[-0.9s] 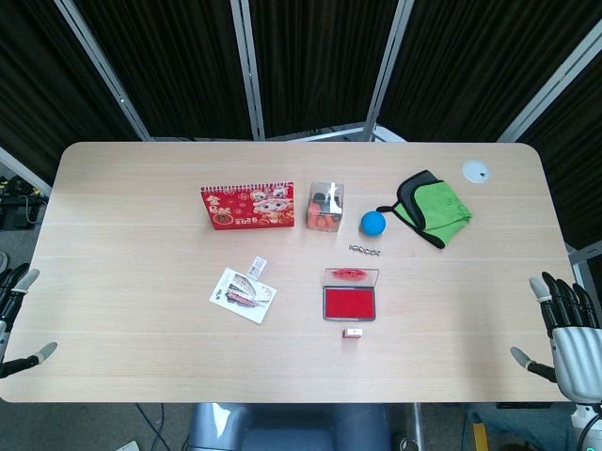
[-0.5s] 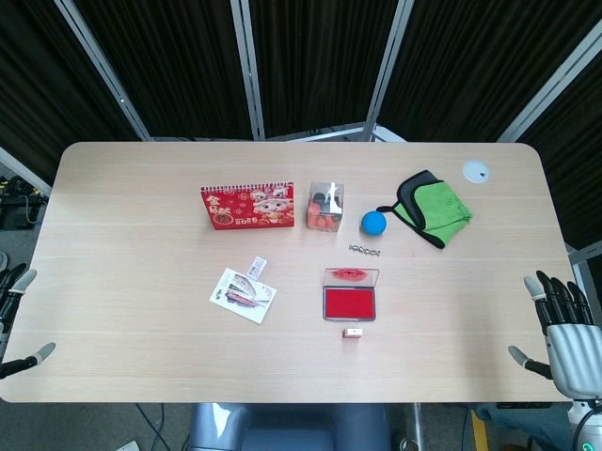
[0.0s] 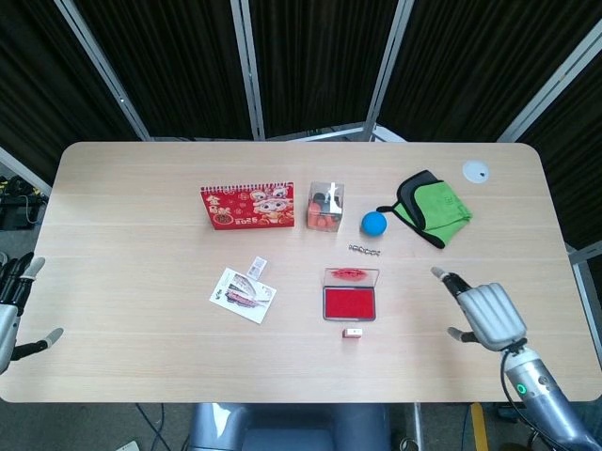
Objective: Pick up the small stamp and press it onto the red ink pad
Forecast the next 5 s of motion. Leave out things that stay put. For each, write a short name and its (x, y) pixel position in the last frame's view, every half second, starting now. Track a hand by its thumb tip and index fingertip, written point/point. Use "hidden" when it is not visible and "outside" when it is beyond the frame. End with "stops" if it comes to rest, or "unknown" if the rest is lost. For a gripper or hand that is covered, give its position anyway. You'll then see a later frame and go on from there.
small white and red stamp: (352, 334) (352, 334) (352, 334) (352, 334) (353, 332) (354, 321) (359, 294) (358, 297) (358, 302) (359, 304) (363, 303)
right robot hand: (450, 330)/(434, 270) (391, 338)/(374, 302) (368, 344)/(351, 317) (361, 342)/(345, 319) (358, 338)/(345, 321) (357, 326)/(347, 310) (361, 300)/(357, 288) (360, 303)/(357, 290) (360, 308)/(358, 295) (361, 309)/(359, 297) (365, 308)/(363, 296)

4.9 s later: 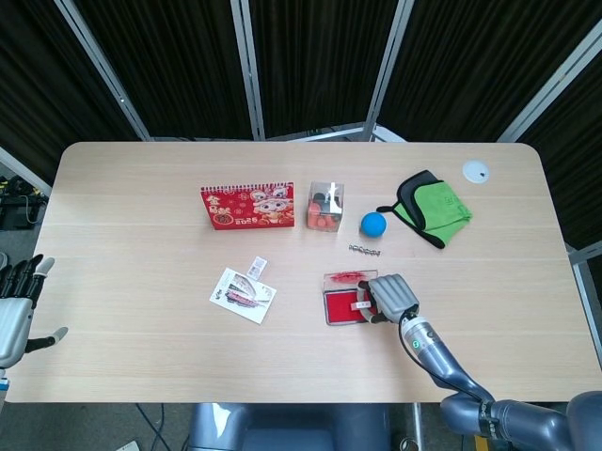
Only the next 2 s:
small white and red stamp: (361, 305) (370, 291) (393, 296) (412, 301) (415, 303)
right robot hand: (363, 311)/(360, 299) (372, 297)/(372, 285) (396, 302)/(396, 289) (417, 306)/(415, 294) (420, 309)/(418, 296)

